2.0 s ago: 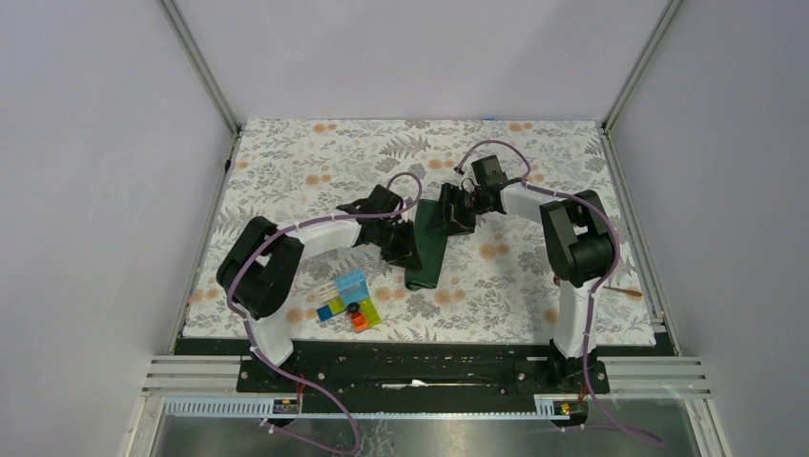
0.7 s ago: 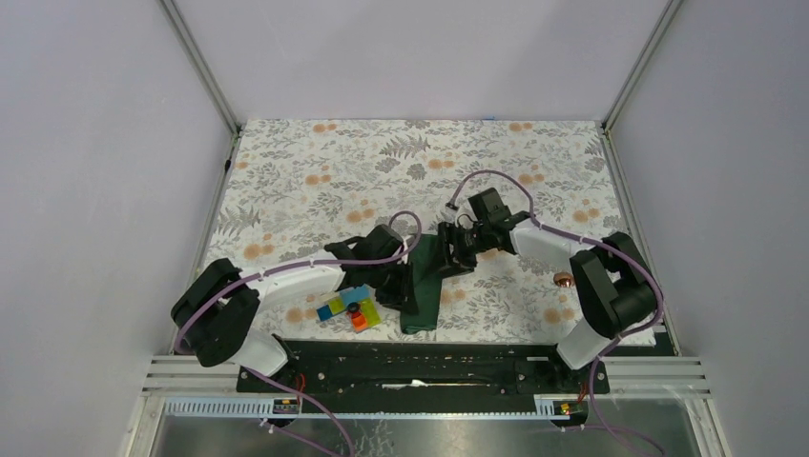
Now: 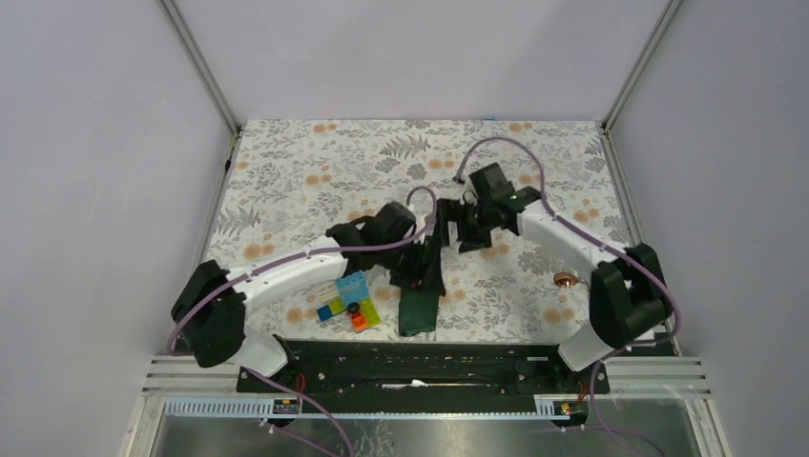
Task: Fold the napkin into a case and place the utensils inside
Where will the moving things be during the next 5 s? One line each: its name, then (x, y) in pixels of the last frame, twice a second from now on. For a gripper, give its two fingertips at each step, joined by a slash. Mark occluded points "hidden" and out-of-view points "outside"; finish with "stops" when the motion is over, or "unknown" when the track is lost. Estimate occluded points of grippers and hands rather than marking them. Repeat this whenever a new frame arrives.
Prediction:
silver utensil: (589, 278) (589, 278) (589, 278) (589, 278) (589, 278) (590, 279) (593, 270) (554, 243) (453, 228) (427, 225) (427, 235)
colorful toy block cluster: (350, 303) (350, 303) (350, 303) (350, 303) (350, 303) (350, 303) (350, 303) (349, 304) (344, 308) (328, 322) (327, 323)
robot's left gripper: (423, 290)/(445, 293) (416, 243)/(439, 250) (415, 252)/(442, 272) (420, 259)/(447, 284) (417, 256)/(446, 280) (417, 256)/(445, 280) (418, 256)/(446, 281) (410, 251)/(439, 271) (389, 287)/(415, 288) (398, 287)/(420, 293) (415, 303)/(427, 309)
robot's right gripper: (431, 248)/(459, 250) (525, 223)/(554, 205) (588, 258)/(618, 246) (578, 263)/(602, 259) (581, 268)/(593, 266) (586, 269)/(592, 269) (596, 260)/(602, 260) (561, 210)/(567, 211) (456, 208)/(461, 210) (430, 197)/(436, 198) (426, 210)/(432, 210)

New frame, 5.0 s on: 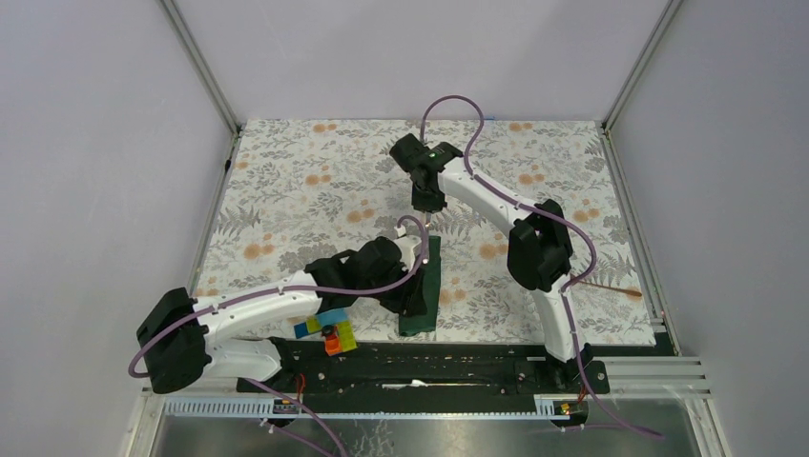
silver utensil: (427, 236) (429, 243) (429, 247) (431, 250) (431, 255) (430, 258) (429, 260) (427, 259) (424, 263) hidden hidden
robot's left gripper: (415, 304)/(426, 310) (410, 318)/(418, 322) (412, 323)/(418, 325) (410, 327)/(415, 329) (413, 329)/(417, 331) (414, 328)/(418, 329) stops
robot's right gripper: (427, 210)/(432, 210) (429, 220)/(435, 220) (428, 222)/(434, 222) (429, 226)/(434, 225) (430, 236)/(435, 236) (431, 239)/(436, 240) (432, 248)/(437, 249) (429, 241)/(434, 241) (425, 257)/(430, 257) (422, 264)/(427, 264) (419, 265)/(425, 265)

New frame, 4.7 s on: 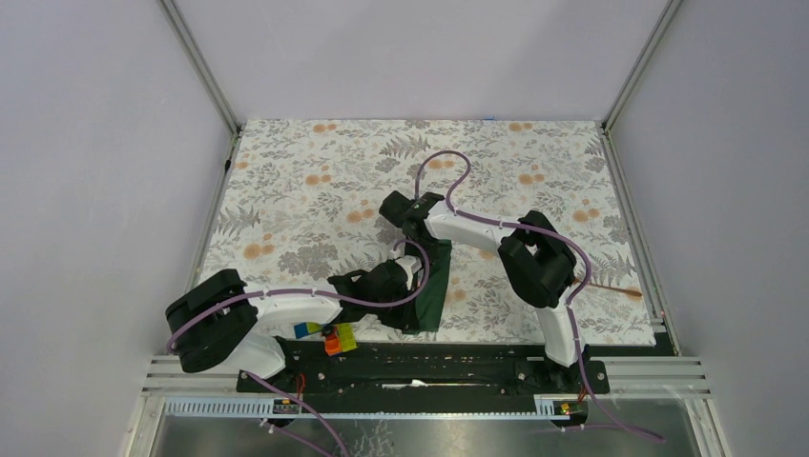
robot's left gripper: (414, 323)/(418, 324) (411, 320)/(415, 322) (412, 313)/(419, 315) (415, 309)/(418, 310) (417, 311)/(420, 311) (416, 311)/(419, 312) (410, 311)/(420, 314) (413, 247)/(439, 258) (393, 250)/(425, 269) (390, 253)/(423, 274) (386, 252)/(420, 271)
robot's right gripper: (420, 264)/(425, 265) (417, 265)/(428, 266) (418, 248)/(434, 249) (410, 243)/(426, 246) (417, 239)/(429, 242) (422, 231)/(435, 234) (427, 231)/(442, 234) (501, 211)/(524, 196) (572, 267)/(584, 249) (584, 293)/(593, 277) (576, 298)/(585, 282)

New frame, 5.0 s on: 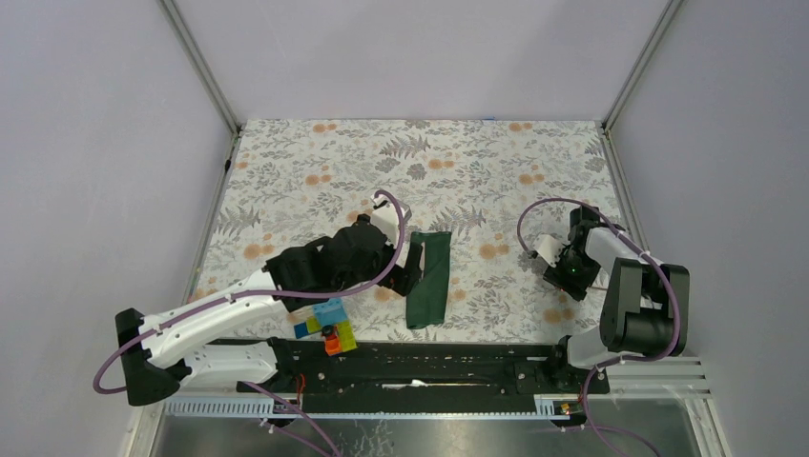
copper spoon: (598, 287) (587, 284) (566, 232) (507, 188) (433, 242) (424, 252) (420, 250) (411, 239) (412, 232) (418, 228) (433, 232)
robot's left gripper: (386, 251)/(420, 271) (386, 251)/(419, 270) (382, 247)/(416, 263) (394, 235)/(418, 241) (416, 217)/(423, 213) (415, 204)/(414, 206) (414, 202)/(414, 202) (395, 193)/(395, 193) (389, 198)/(389, 198) (371, 211)/(400, 212) (417, 304)/(426, 307)
robot's right gripper: (576, 298)/(585, 282) (573, 279)/(574, 278) (561, 235)/(561, 235) (497, 181)/(497, 181) (427, 224)/(427, 224) (415, 235)/(415, 235) (412, 233)/(411, 234) (403, 211)/(414, 210) (396, 225)/(398, 224) (423, 204)/(423, 204) (434, 205)/(434, 205)

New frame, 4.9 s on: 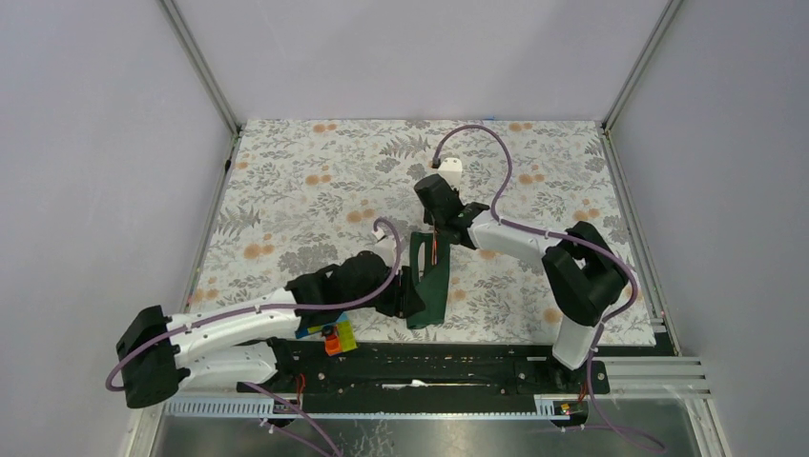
copper spoon: (434, 232) (430, 234) (430, 236) (429, 242) (429, 246) hidden hidden hidden hidden hidden (432, 265)
robot's left gripper: (412, 300)/(424, 304) (427, 320)/(427, 320) (425, 327)/(425, 327) (425, 326)/(425, 326) (425, 324)/(425, 324) (425, 324)/(425, 324) (425, 324)/(425, 324) (426, 324)/(426, 324) (425, 323)/(425, 323) (424, 322)/(424, 322) (418, 310)/(434, 312)
robot's right gripper: (435, 207)/(435, 207) (432, 208)/(432, 208) (432, 216)/(432, 216) (430, 228)/(430, 228) (431, 240)/(431, 240) (431, 252)/(431, 252) (434, 258)/(434, 258) (434, 258)/(434, 258) (429, 266)/(439, 267) (425, 250)/(444, 251) (451, 215)/(488, 211)

